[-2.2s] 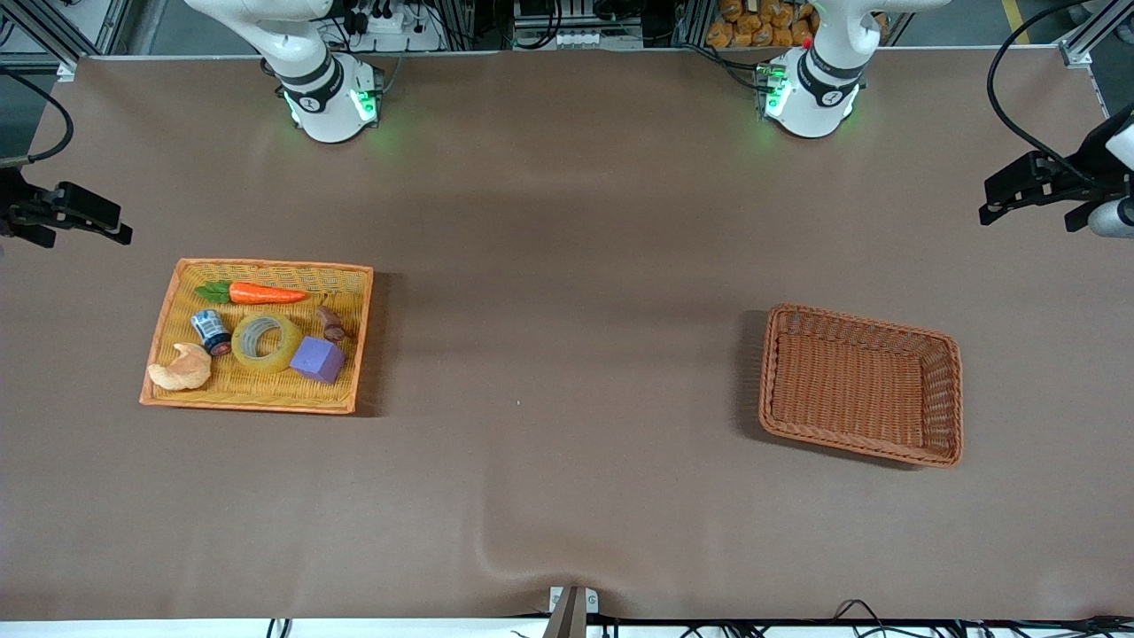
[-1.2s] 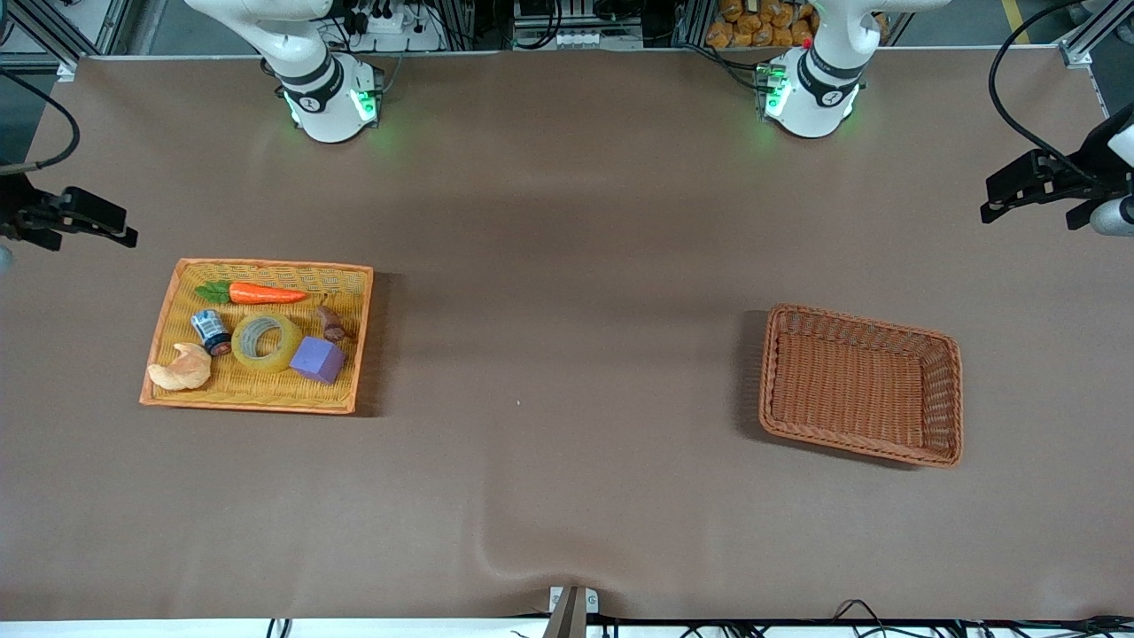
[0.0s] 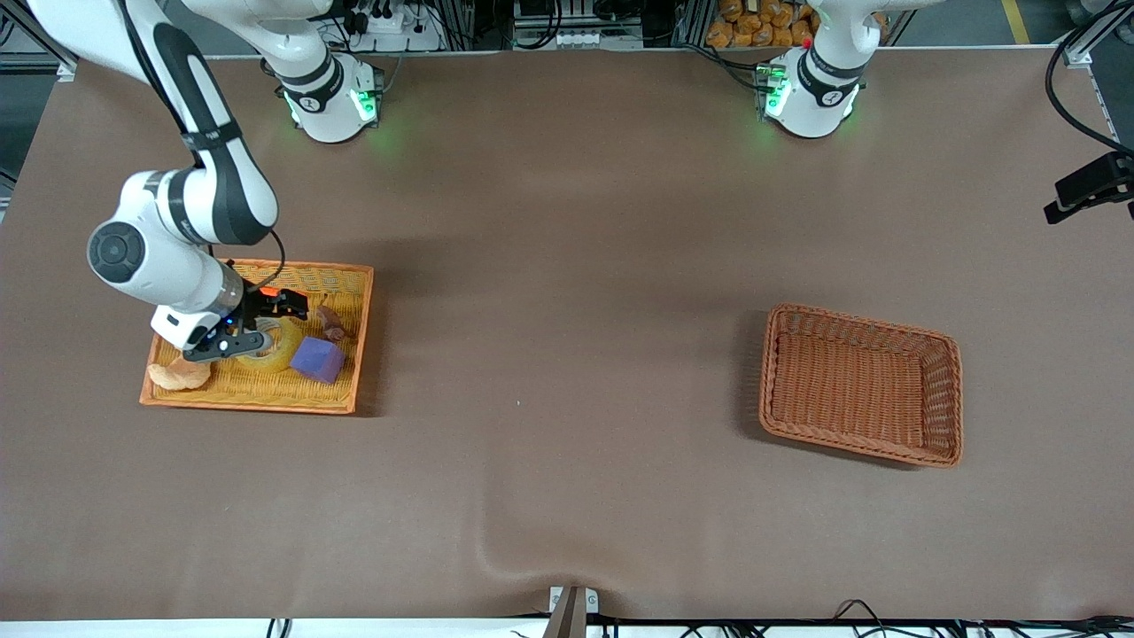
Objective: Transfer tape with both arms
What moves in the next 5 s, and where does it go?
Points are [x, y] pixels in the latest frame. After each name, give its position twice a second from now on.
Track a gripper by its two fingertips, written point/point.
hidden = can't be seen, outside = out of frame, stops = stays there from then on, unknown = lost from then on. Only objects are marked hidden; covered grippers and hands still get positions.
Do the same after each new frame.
yellow tape roll: [266, 342] [266, 342] [266, 342] [267, 343] [276, 345] [478, 322] [576, 336] [588, 339] stops
robot's left gripper: [1052, 218]/[1131, 213] [1024, 226]/[1099, 224] [897, 287]/[964, 297] [852, 282]/[920, 297] [829, 289]/[895, 299] [750, 311]/[810, 317] [737, 335]/[795, 340] [736, 339]/[794, 344] [703, 359]/[758, 358] [634, 357]/[686, 353] [601, 341]/[650, 339]
robot's right gripper: [254, 326]/[301, 315] [264, 335]/[307, 319] [280, 335]/[306, 322] [268, 328]/[278, 323] [284, 328]/[297, 323] [495, 302]/[508, 299] [601, 330]/[611, 327] [579, 330]/[614, 321] [463, 349]/[518, 341] [323, 350]/[379, 349] [138, 312]/[201, 317]

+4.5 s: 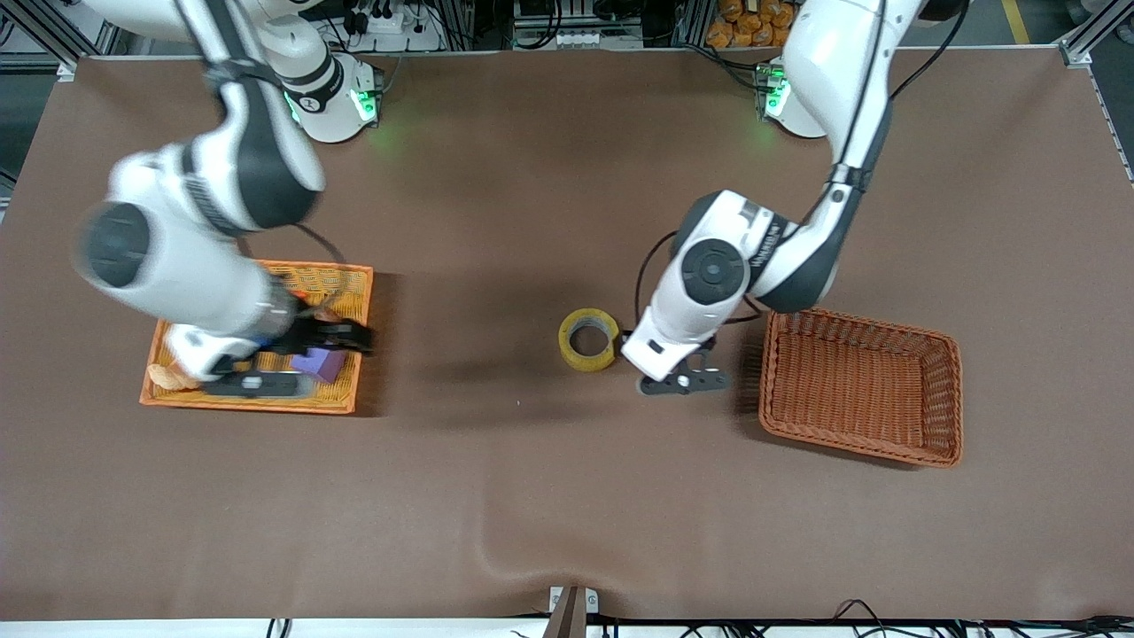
yellow tape roll: [588, 339] [588, 339] [588, 339] [588, 339] [583, 341] [589, 358] [712, 397] [797, 392] [873, 386] [859, 379] [858, 378]
robot's left gripper: [631, 356]/[683, 352] [600, 341]/[649, 339] [589, 333]/[636, 332] [592, 338]/[630, 334] [601, 337]/[612, 336] [605, 353]/[617, 350] [728, 386]/[738, 379] [858, 393]/[866, 383] [883, 370]/[890, 361] [886, 383]/[913, 353] [940, 355]/[990, 325]
robot's right gripper: [313, 350]/[370, 349] [132, 309]/[196, 314] [51, 265]/[120, 263] [39, 259]/[110, 256] [38, 263]/[109, 259] [28, 260]/[100, 262] [22, 259]/[95, 262] stops

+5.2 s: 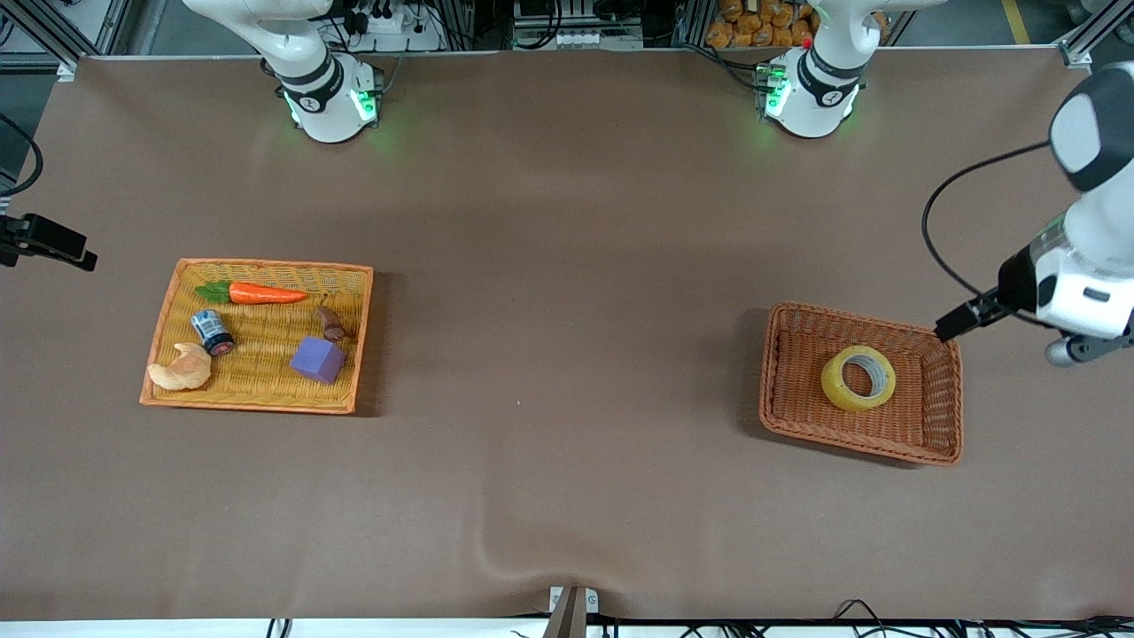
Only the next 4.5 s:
robot's left gripper: [943, 337]/[998, 312] [953, 273]/[1023, 268] [980, 224]/[1059, 233] [979, 215]/[1058, 225] [981, 216]/[1059, 226] [978, 217]/[1057, 227] stops

